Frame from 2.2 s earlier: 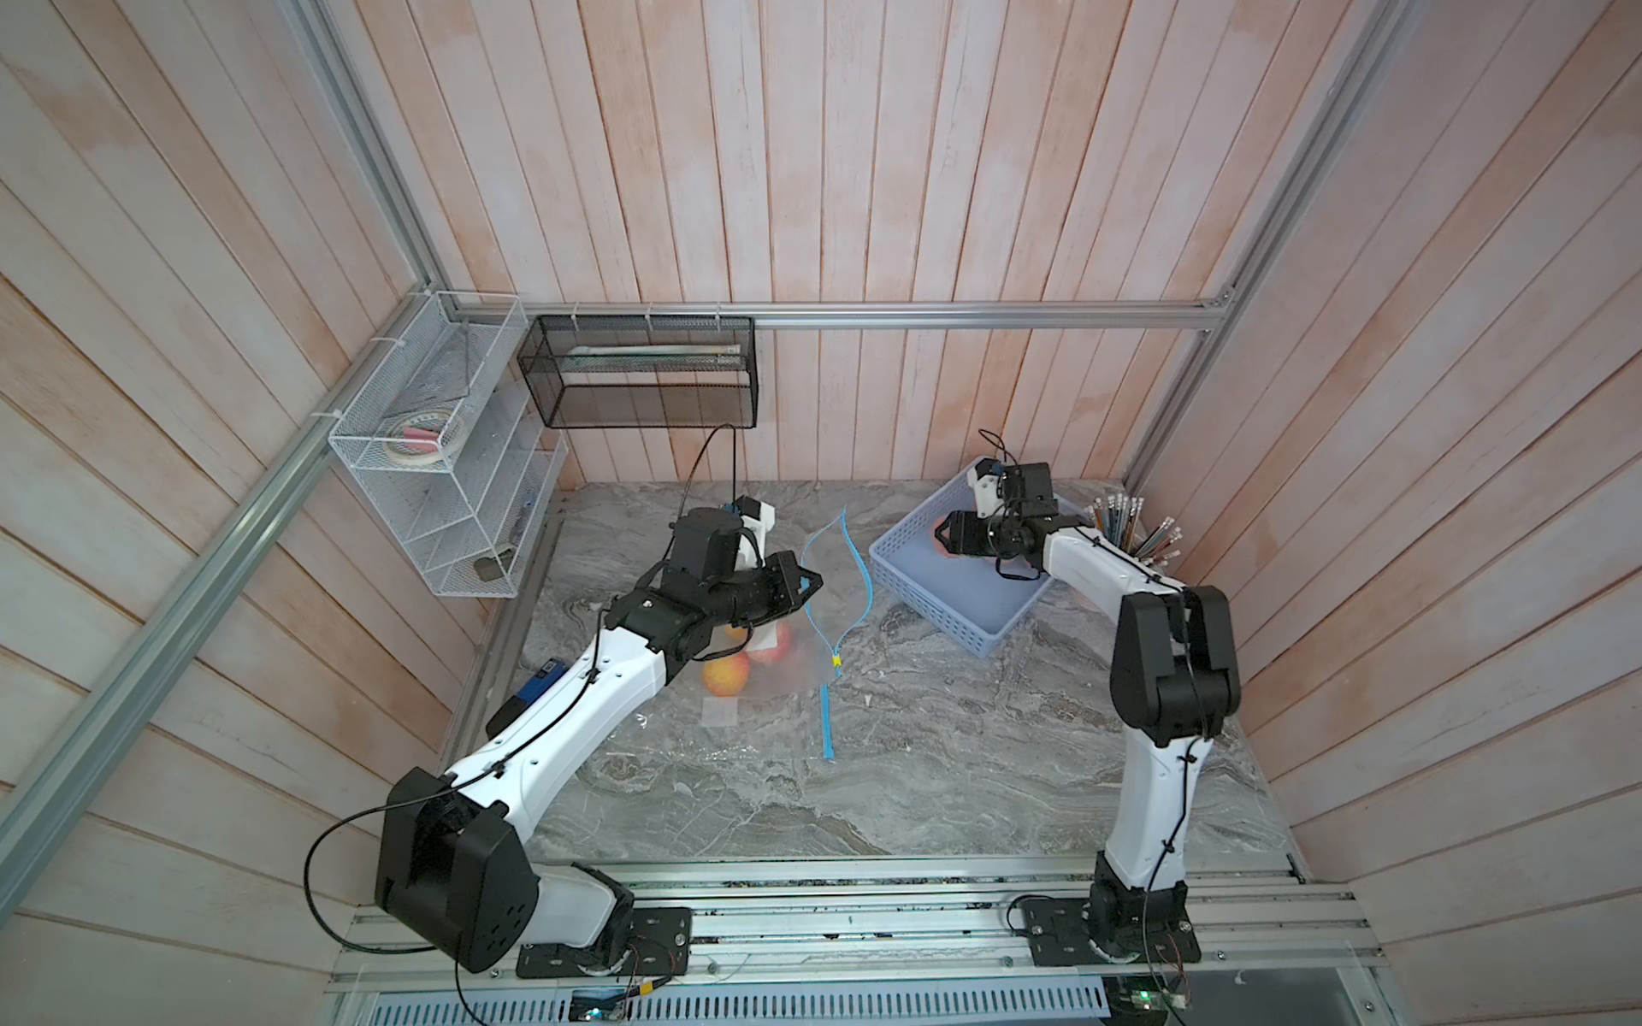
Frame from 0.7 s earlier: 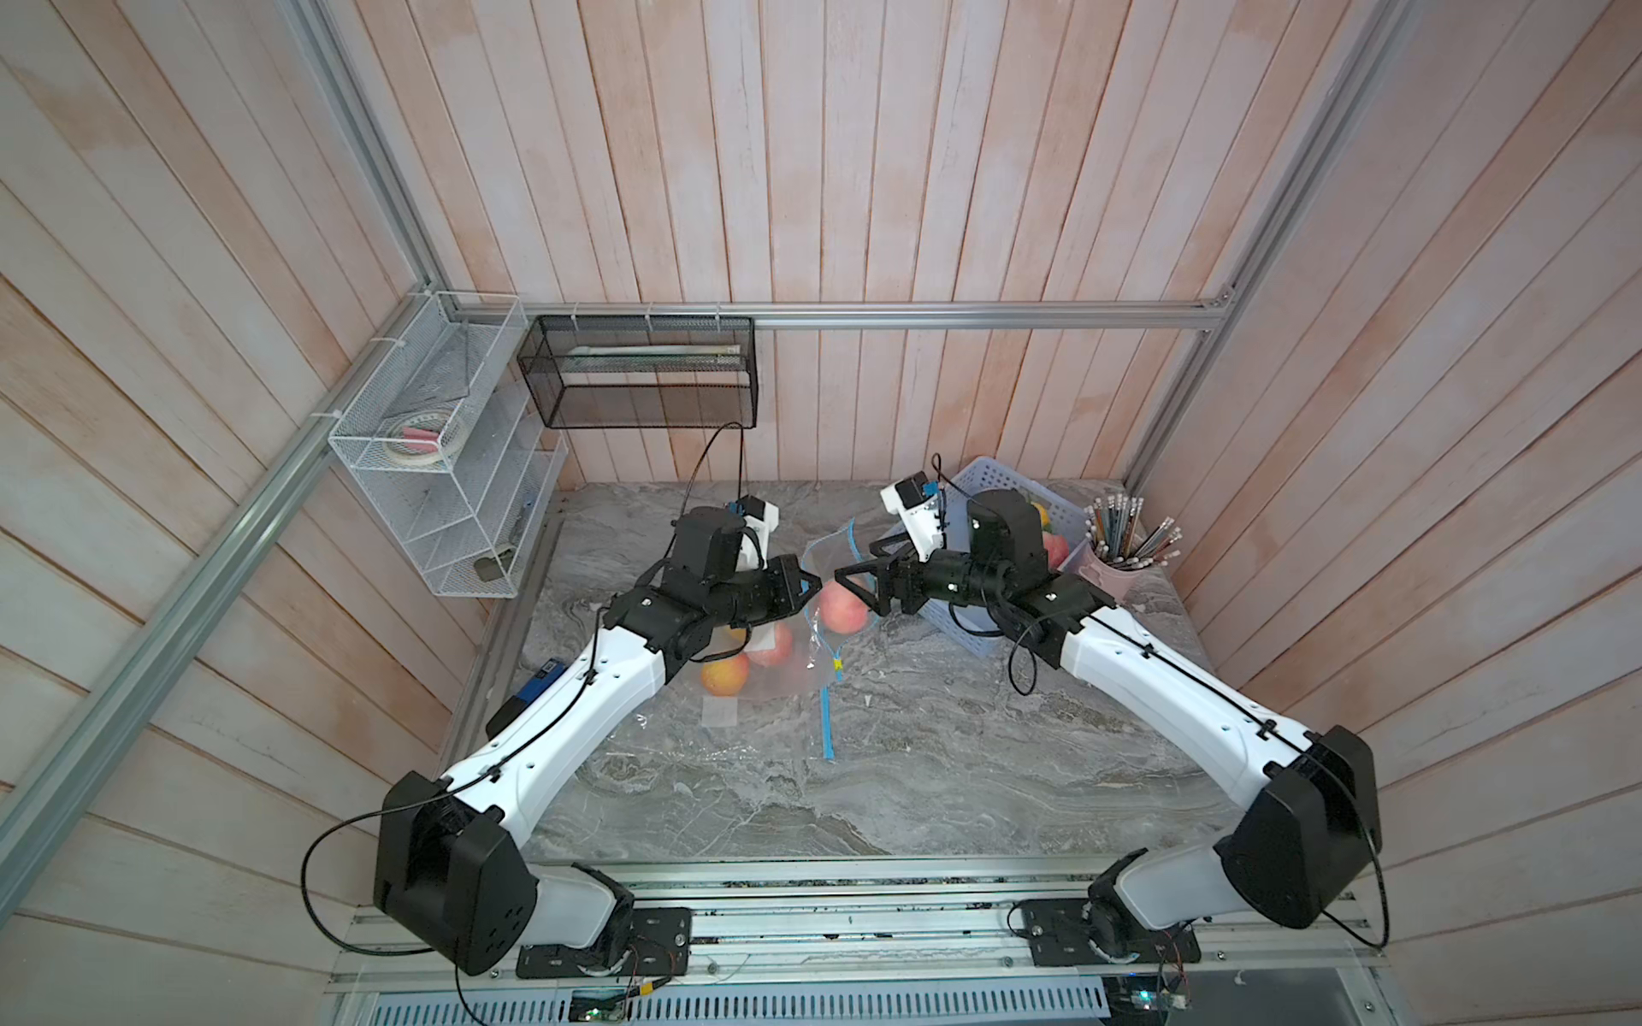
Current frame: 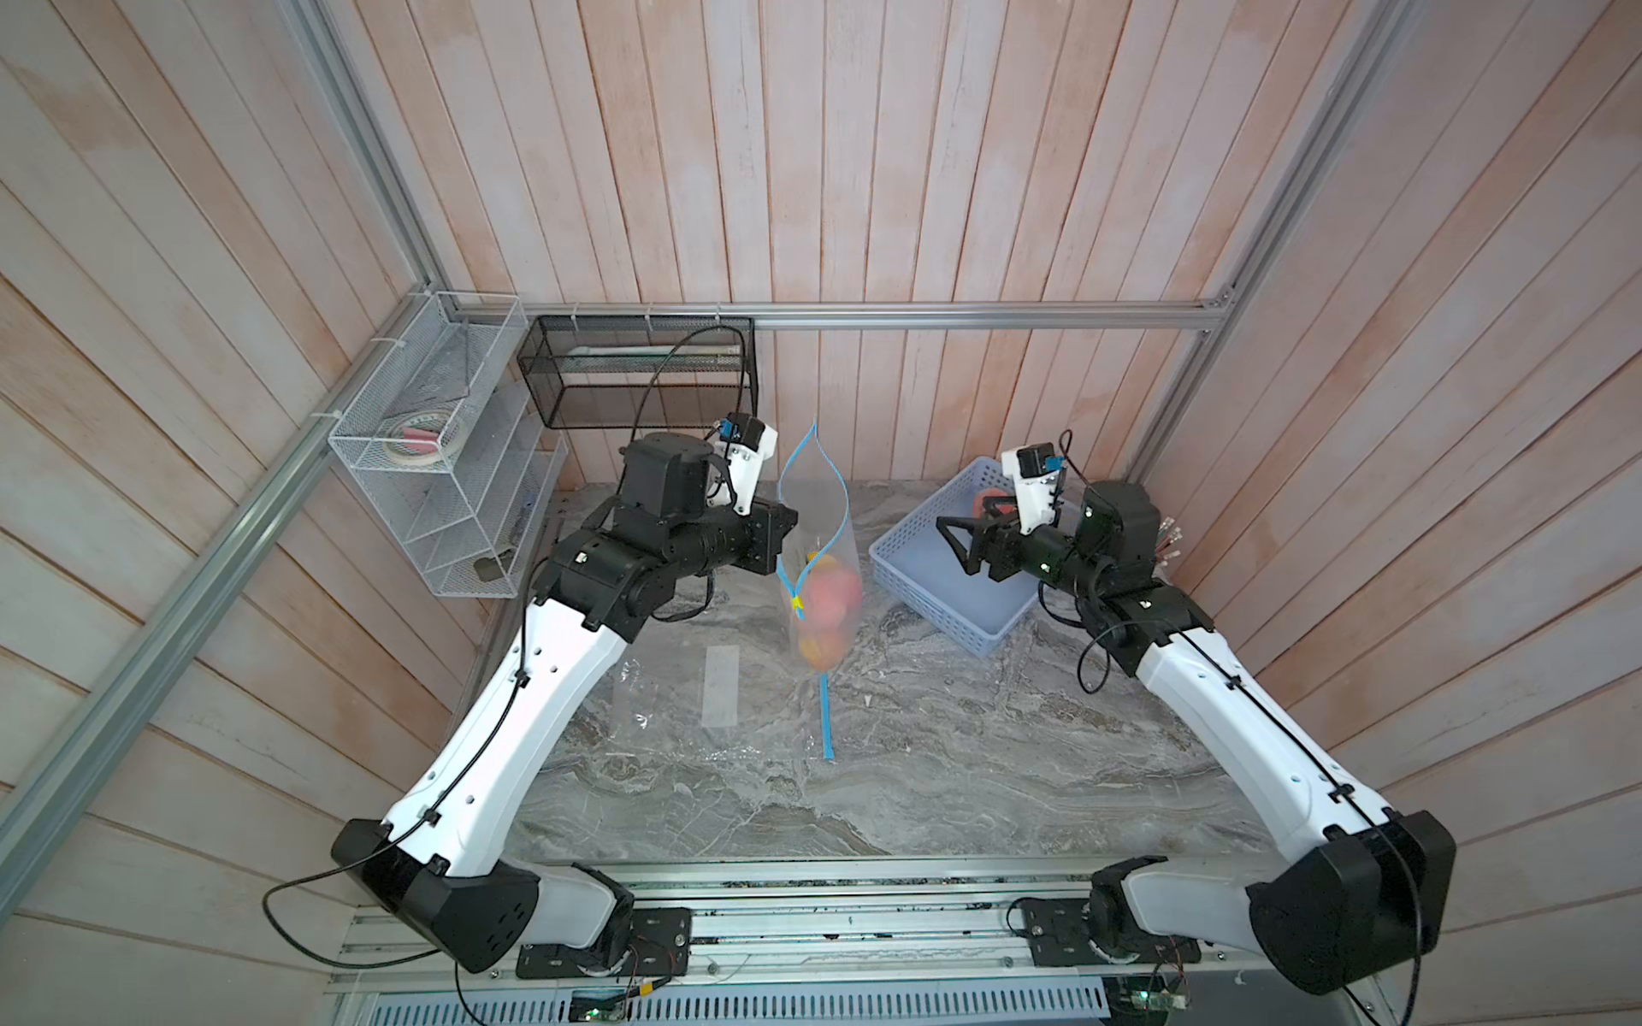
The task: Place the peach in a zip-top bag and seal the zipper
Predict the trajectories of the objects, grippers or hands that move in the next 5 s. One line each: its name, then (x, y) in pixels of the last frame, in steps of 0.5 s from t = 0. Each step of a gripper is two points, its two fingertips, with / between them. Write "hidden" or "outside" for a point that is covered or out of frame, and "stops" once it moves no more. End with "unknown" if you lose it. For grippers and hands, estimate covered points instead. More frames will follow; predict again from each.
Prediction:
clear zip-top bag with blue zipper: (818, 559) (834, 580) (854, 634) (863, 635) (874, 635) (898, 619) (906, 616) (908, 623) (908, 623) (906, 621) (895, 618)
pink peach: (834, 590) (836, 605) (883, 675) (886, 681) (891, 684) (895, 668) (906, 659) (911, 662) (910, 662) (909, 664) (891, 664)
pink peach: (824, 610) (808, 623) (831, 672) (835, 672) (842, 665) (850, 641) (860, 631) (862, 636) (862, 637) (860, 642) (844, 642)
orange-yellow peach: (821, 641) (790, 626) (844, 682) (847, 682) (852, 679) (852, 667) (865, 659) (867, 657) (866, 658) (863, 662) (847, 667)
yellow bell pepper: (816, 580) (844, 577) (911, 649) (921, 664) (929, 675) (933, 679) (942, 674) (949, 672) (949, 670) (945, 671) (923, 674)
robot's left gripper: (796, 519)/(796, 519) (828, 541)/(828, 541) (853, 577)/(853, 578) (864, 584)/(864, 584) (880, 572)/(881, 575) (865, 505)/(894, 536) (782, 533)/(821, 570) (802, 574)/(830, 618) (821, 578)/(828, 594) (827, 583)/(828, 583) (827, 562)/(828, 563)
robot's right gripper: (938, 521)/(980, 503) (922, 546)/(955, 505) (906, 585)/(920, 538) (909, 640)/(917, 608) (922, 608)/(923, 608) (950, 590)/(951, 590) (966, 586)/(966, 585) (961, 592)/(962, 591) (964, 589)/(964, 589) (967, 586)/(968, 585) (993, 552)/(1026, 535)

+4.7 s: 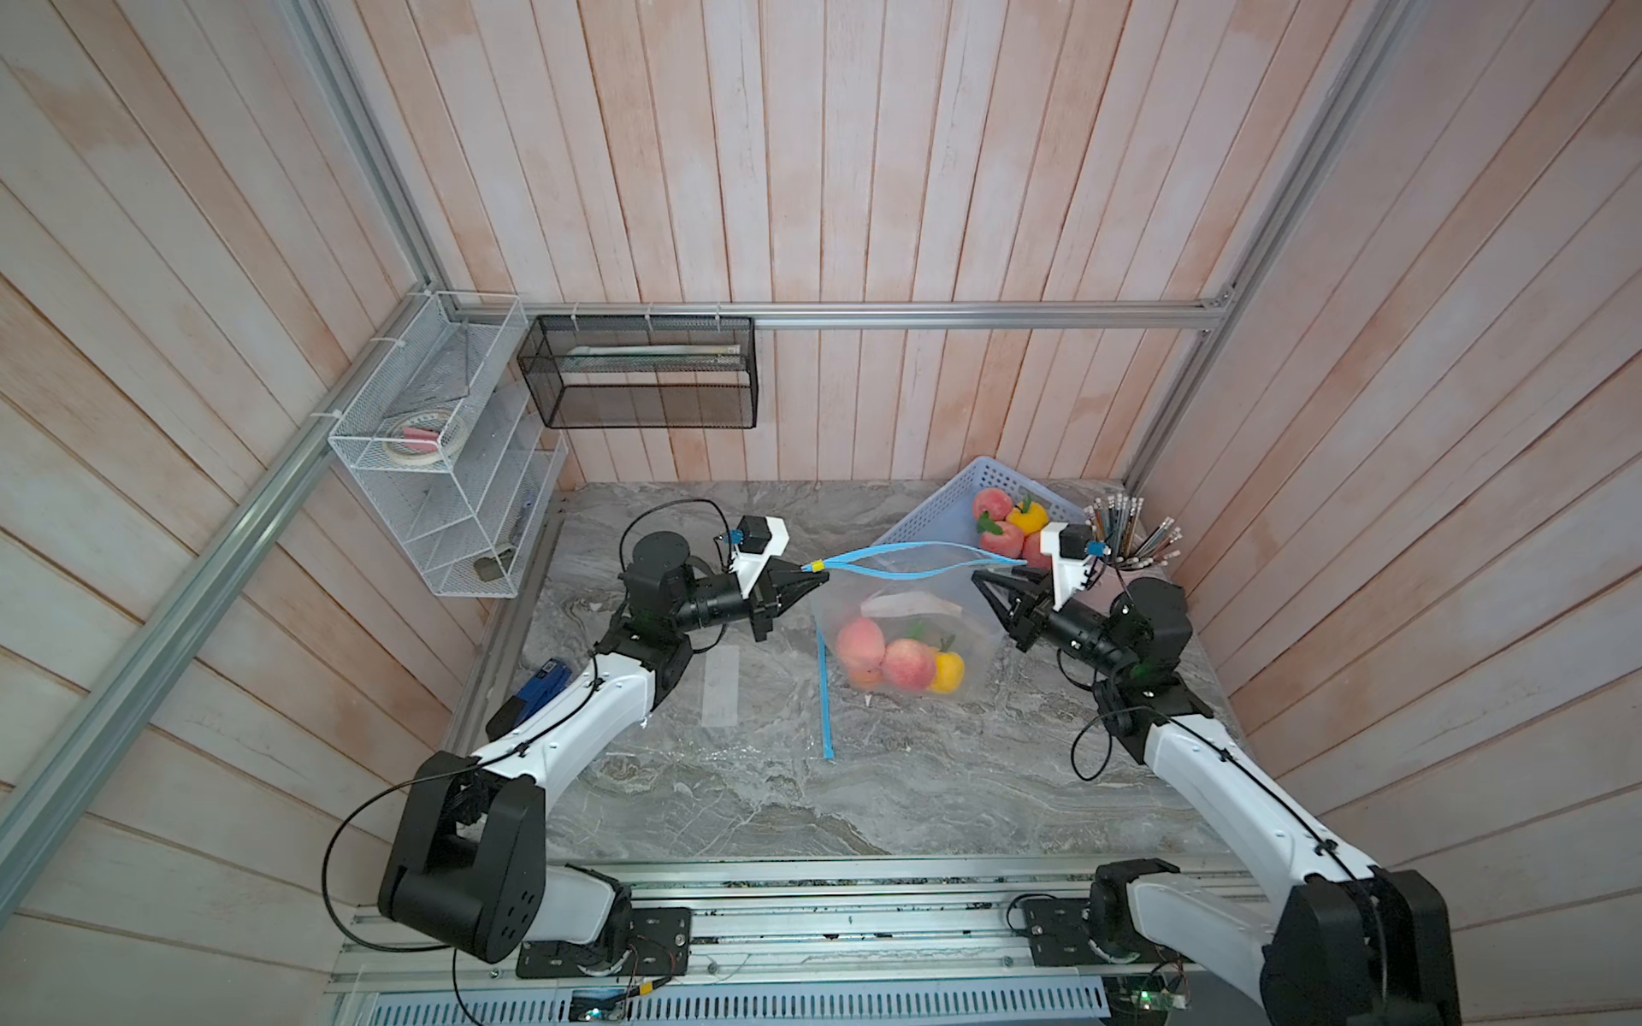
clear zip-top bag with blue zipper: (906, 621) (888, 616) (885, 621) (885, 621) (885, 621) (885, 621) (885, 621) (885, 621) (880, 616) stops
pink peach: (908, 664) (880, 664) (880, 667) (885, 667) (885, 667) (885, 667) (885, 667) (883, 667) (880, 662) stops
pink peach: (859, 644) (834, 641) (836, 641) (839, 644) (839, 644) (839, 644) (839, 644) (839, 644) (834, 641) stops
orange-yellow peach: (862, 664) (836, 669) (836, 669) (839, 672) (839, 672) (839, 672) (842, 664) (842, 664) (836, 662) stops
yellow bell pepper: (944, 672) (908, 675) (908, 675) (911, 675) (911, 675) (911, 675) (913, 675) (913, 675) (908, 675) stops
robot's left gripper: (827, 575)/(827, 575) (828, 566)/(828, 566) (840, 564)/(840, 565) (841, 564)/(842, 565) (842, 563)/(842, 564) (841, 563)/(842, 563) (840, 561)/(840, 562) (840, 564)/(841, 564) (827, 556)/(827, 557) (811, 547)/(811, 547) (809, 544)/(809, 545)
robot's right gripper: (975, 574)/(983, 568) (989, 529)/(1027, 504) (866, 546)/(879, 511) (848, 559)/(855, 512) (835, 559)/(838, 528) (833, 562)/(833, 543) (834, 558)/(834, 557) (847, 559)/(847, 557) (882, 545)/(882, 543) (946, 540)/(947, 538) (983, 536)/(984, 535)

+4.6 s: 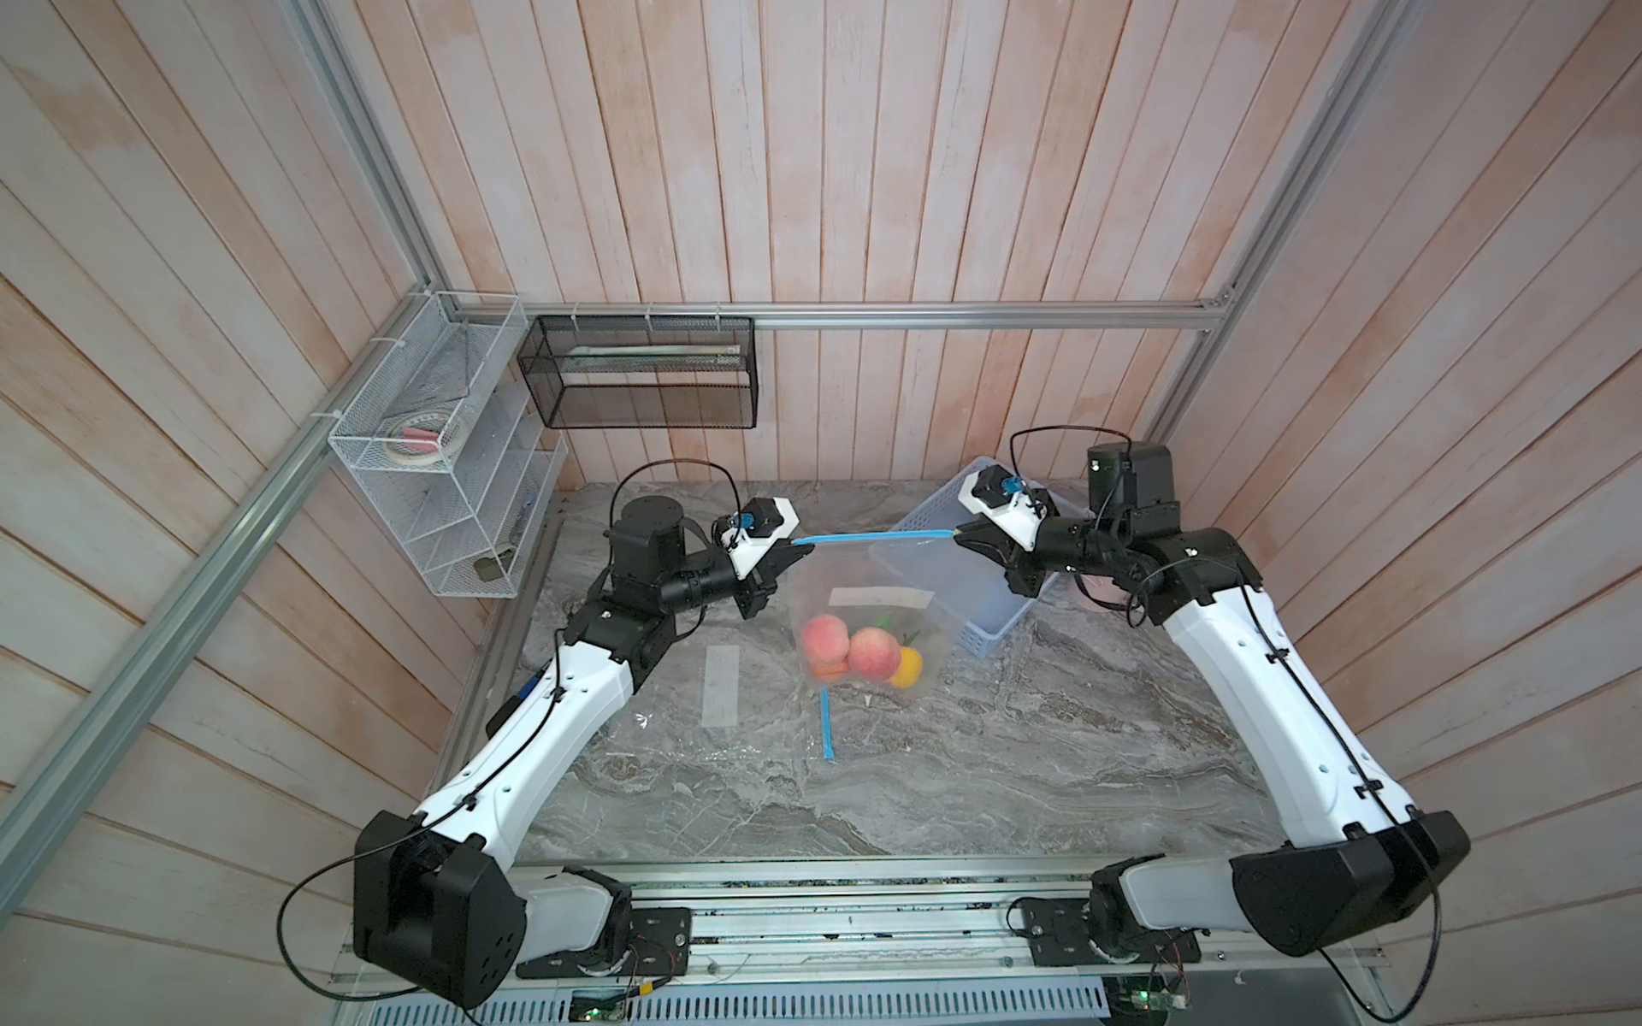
clear zip-top bag with blue zipper: (872, 608) (872, 606) (872, 603) (845, 592) (811, 578) (796, 572) (795, 572) (793, 561) (790, 544) stops
pink peach: (872, 654) (870, 653) (868, 652) (846, 625) (819, 593) (808, 578) (808, 577) (800, 564) (788, 541) stops
pink peach: (824, 639) (821, 638) (819, 636) (800, 620) (776, 600) (767, 591) (767, 590) (759, 572) (747, 541) stops
orange-yellow peach: (831, 662) (828, 661) (824, 659) (808, 646) (788, 630) (778, 623) (777, 623) (763, 603) (739, 569) (726, 572) (726, 573)
yellow bell pepper: (903, 667) (901, 667) (898, 667) (874, 646) (843, 621) (825, 610) (821, 610) (805, 598) (777, 577) stops
robot's left gripper: (809, 545)/(810, 546) (808, 544)/(809, 545) (806, 544)/(807, 544) (774, 511)/(774, 511) (628, 501)/(693, 494) (658, 592)/(711, 574) (746, 658)/(784, 648) (783, 645)/(804, 639) (735, 586)/(755, 576) (702, 582)/(730, 567) (743, 663)/(762, 653)
robot's right gripper: (959, 538)/(959, 537) (987, 535)/(988, 534) (995, 537)/(997, 535) (1006, 516)/(1050, 486) (1048, 554)/(1108, 554) (984, 592)/(1030, 598) (862, 607)/(894, 609) (833, 572)/(864, 572) (833, 626)/(862, 630) (813, 641)/(829, 645) (809, 646)/(823, 650)

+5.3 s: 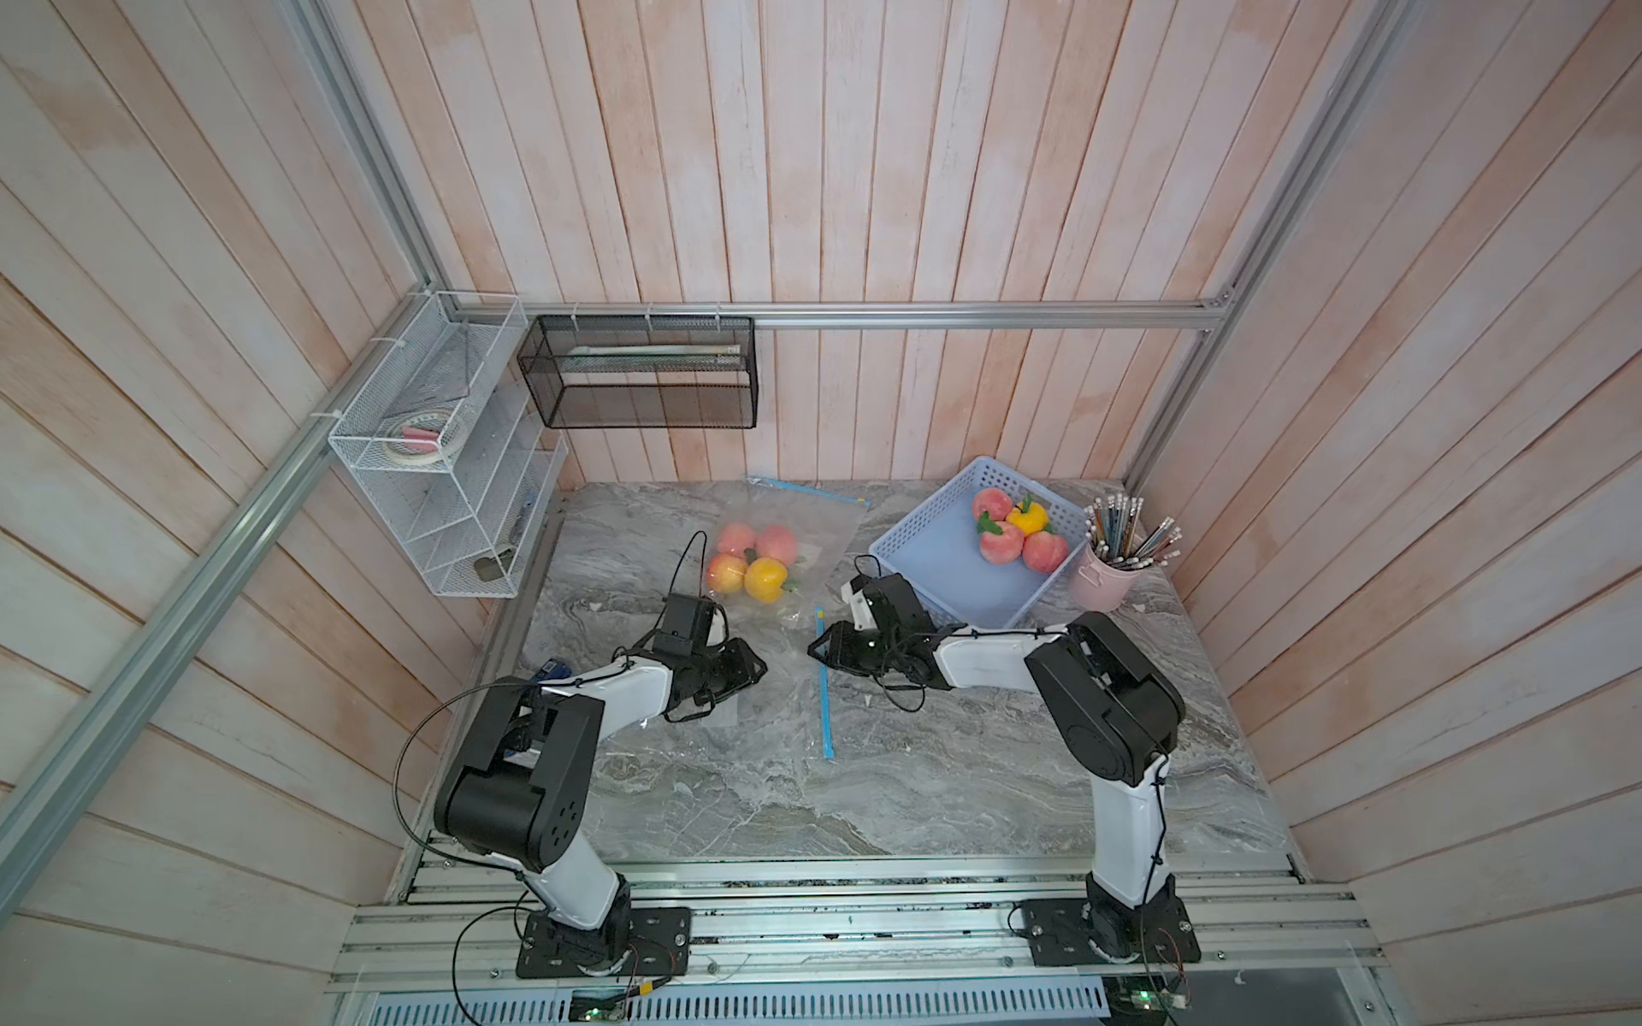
robot's left gripper: (748, 677)/(766, 669) (750, 681)/(765, 674) (751, 681)/(766, 673) (757, 680)/(777, 672) (784, 716)/(823, 709) (775, 706)/(815, 699) (789, 700)/(803, 698) (790, 704)/(798, 703) (789, 704)/(796, 703) (786, 698)/(799, 695) (777, 680)/(804, 678)
robot's right gripper: (808, 651)/(823, 655) (800, 653)/(810, 656) (793, 653)/(795, 654) (795, 650)/(796, 650) (792, 644)/(793, 645) (784, 653)/(784, 653) (785, 653)/(785, 653) (812, 636)/(825, 642) (815, 662)/(829, 666) (806, 665)/(807, 665) (798, 661)/(798, 661)

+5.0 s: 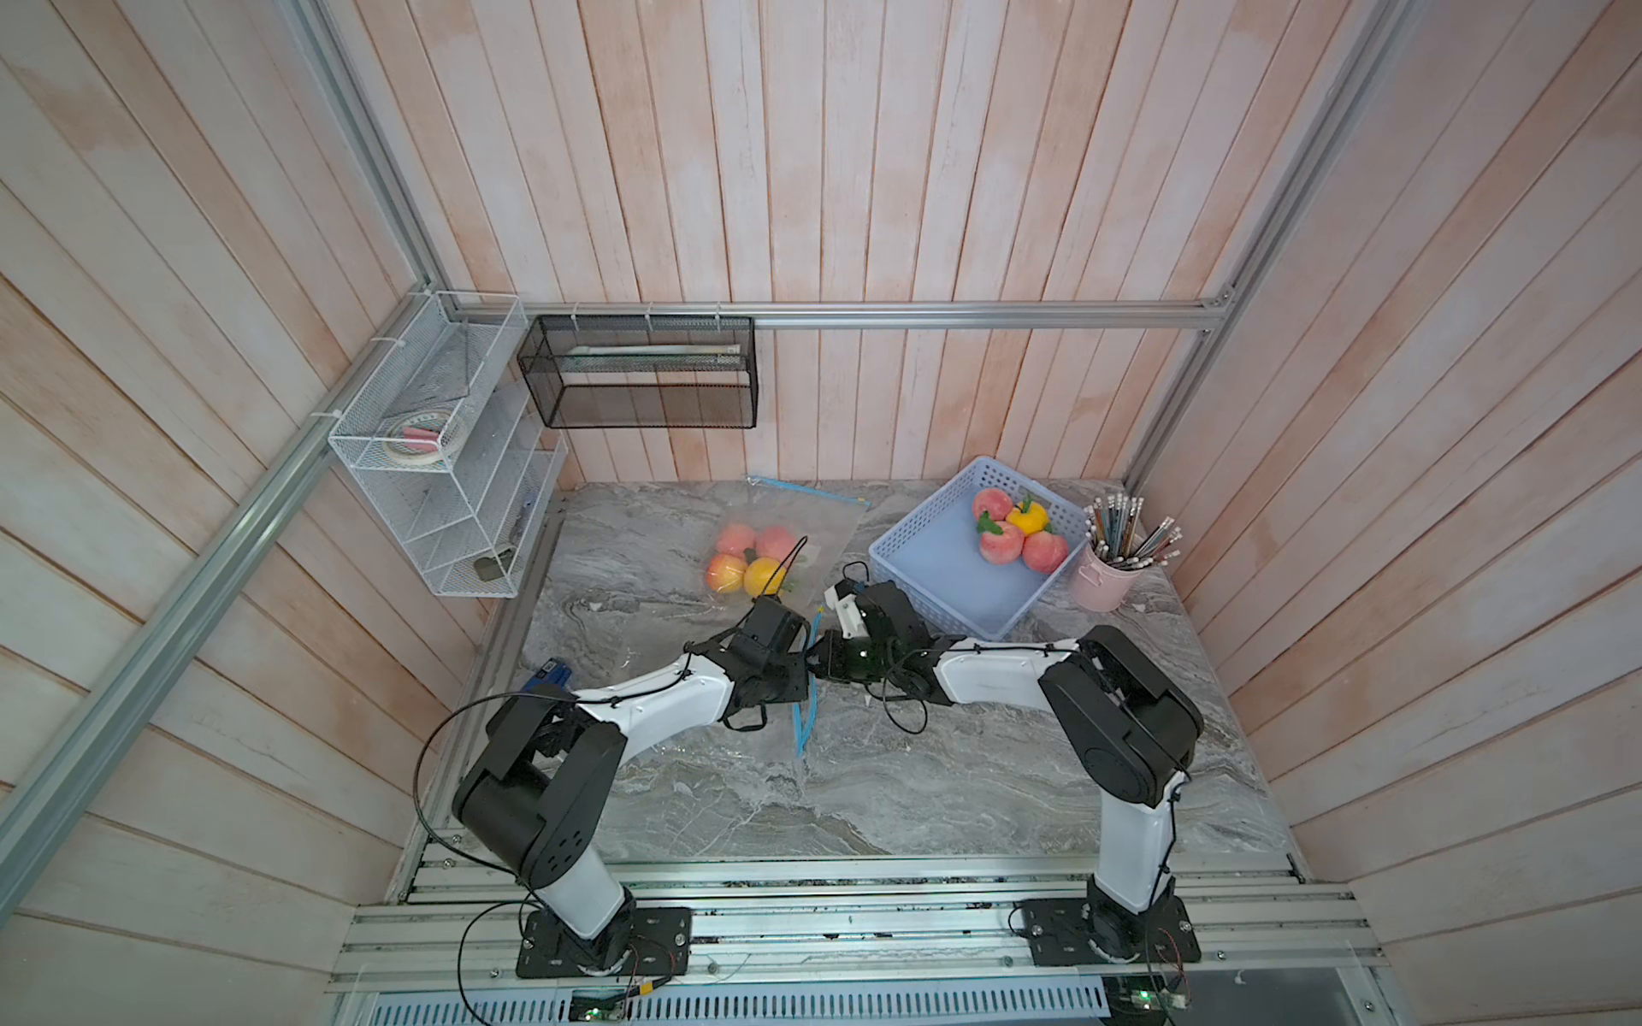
clear zip-top bag with blue zipper: (747, 687) (744, 683) (754, 675) (759, 664) (767, 659) stops
pink peach with green leaf: (1001, 541) (1001, 541) (1001, 541) (1001, 541) hidden hidden hidden (988, 554) (988, 554) (977, 553) (925, 549)
robot's left gripper: (777, 680)/(804, 678) (788, 673)/(792, 673) (785, 648)/(786, 648) (780, 634)/(780, 634) (803, 631)/(803, 630) (809, 632)/(810, 632) (810, 634)/(810, 634) (809, 637)/(810, 637) (814, 640)/(814, 639) stops
robot's right gripper: (798, 661)/(798, 661) (802, 664)/(803, 664) (817, 661)/(826, 662) (829, 632)/(843, 633) (912, 553)/(947, 559) (955, 585)/(990, 591) (904, 587)/(936, 588) (967, 553)/(1011, 565) (973, 542)/(1012, 555) (975, 543)/(1005, 553) (928, 530)/(953, 535)

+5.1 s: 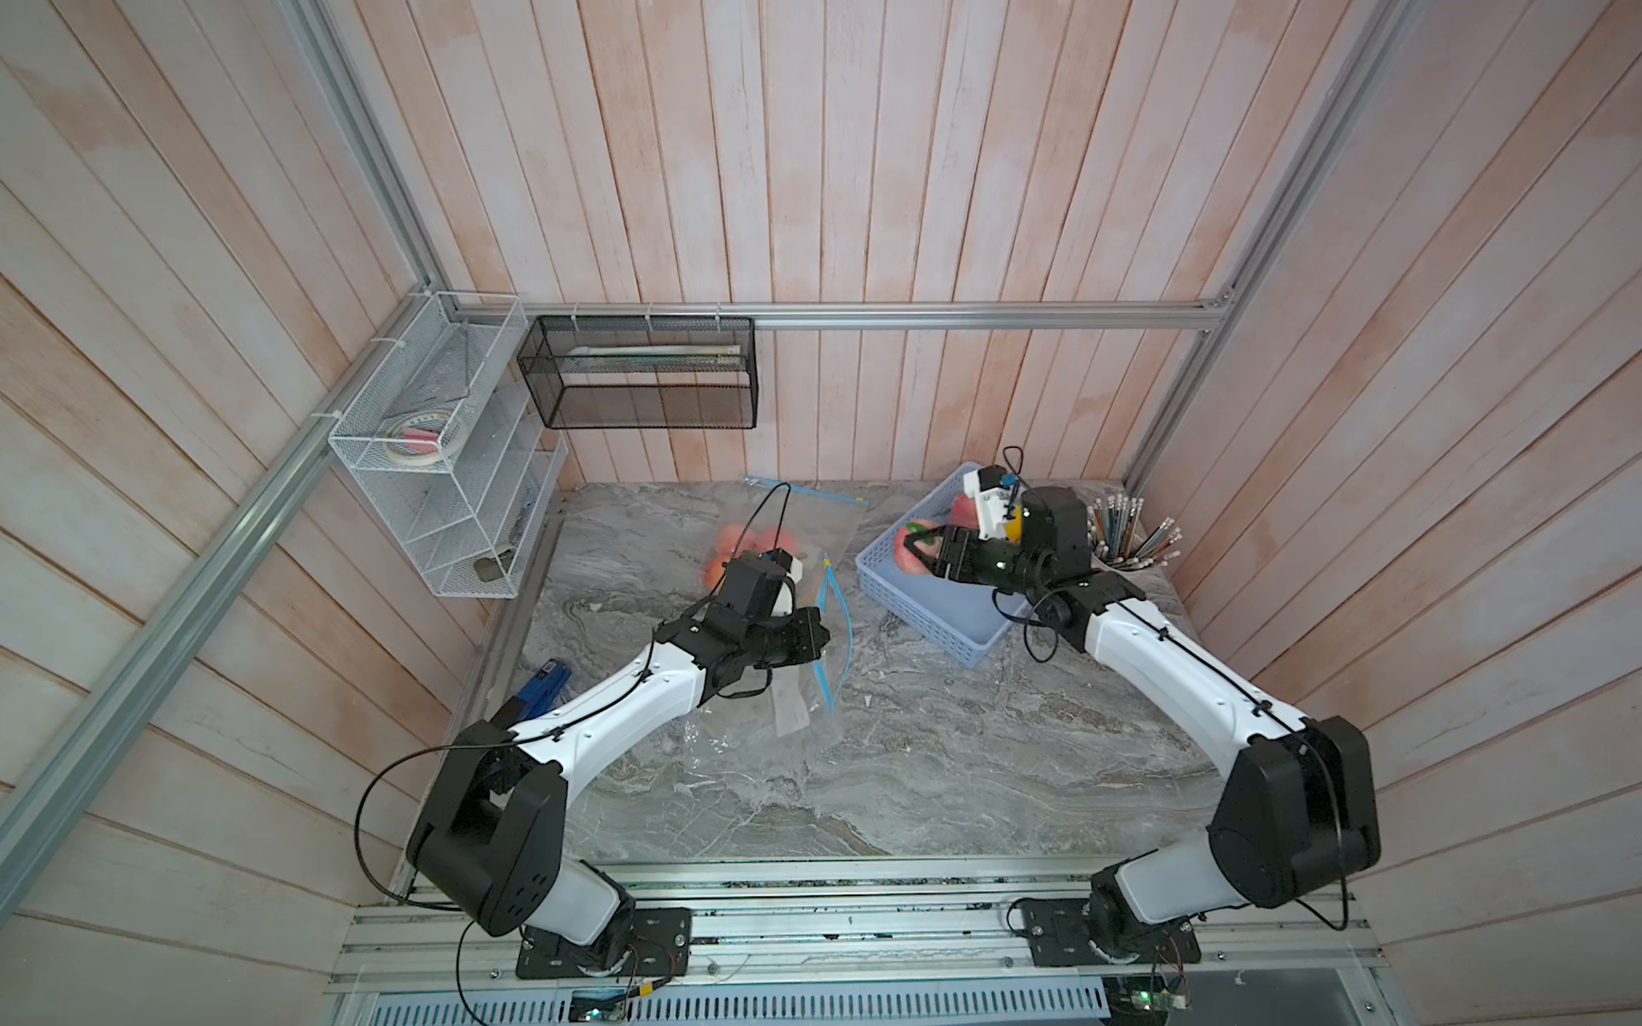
pink peach with green leaf: (919, 549) (836, 587) (852, 621) (834, 619) (822, 627) (785, 659) (765, 671) (753, 679) stops
reddish peach: hidden (1036, 551) (1036, 551) (1036, 551) (1036, 551) (1036, 551) hidden (1036, 551) (1036, 551) (1026, 534) (1006, 500)
robot's left gripper: (828, 636)/(828, 636) (830, 634)/(830, 634) (813, 612)/(814, 612) (813, 611)/(814, 611) (816, 612)/(816, 612) (813, 606)/(813, 606) (807, 606)/(807, 606) (808, 609)/(809, 609) stops
robot's right gripper: (908, 540)/(931, 544) (828, 581)/(847, 582) (841, 610)/(868, 609) (844, 586)/(878, 580) (853, 592)/(892, 587) (882, 558)/(923, 557) (985, 516)/(1027, 530) (1014, 519)/(1058, 529) (1015, 536)/(1056, 540) (1003, 523)/(1035, 527) (994, 479)/(1023, 486)

